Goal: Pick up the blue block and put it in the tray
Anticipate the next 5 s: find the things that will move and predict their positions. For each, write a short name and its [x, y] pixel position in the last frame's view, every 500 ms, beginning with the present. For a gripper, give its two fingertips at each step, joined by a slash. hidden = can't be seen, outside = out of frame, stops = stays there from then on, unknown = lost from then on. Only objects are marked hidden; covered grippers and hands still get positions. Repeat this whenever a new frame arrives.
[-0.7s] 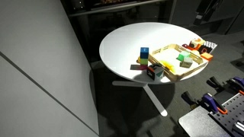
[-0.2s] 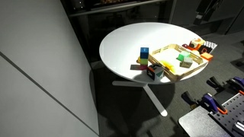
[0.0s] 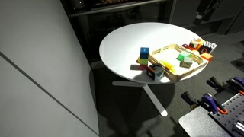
robot gripper: [196, 24]/[205, 21] [189, 28]/[198, 23] [181, 31]/[191, 25] [170, 37]/[178, 30] [165, 40]/[171, 33] [164, 41]/[169, 33] [160, 41]/[166, 33] [154, 44]/[159, 37] [148, 48]/[153, 40] [145, 51]/[149, 43] [143, 54]/[147, 46]

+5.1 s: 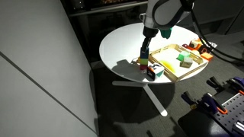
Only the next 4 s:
blue block: [144, 53] [147, 50] [149, 47] [153, 45] [159, 49] [165, 53] [169, 55] stops
robot gripper: [143, 54]/[146, 47] [145, 51]/[149, 44] [148, 47]/[151, 41] [151, 44]/[154, 39] [156, 44]/[162, 38] [162, 43]/[169, 37] [167, 41]/[176, 35] [169, 38]/[179, 31] [172, 35]/[181, 28]

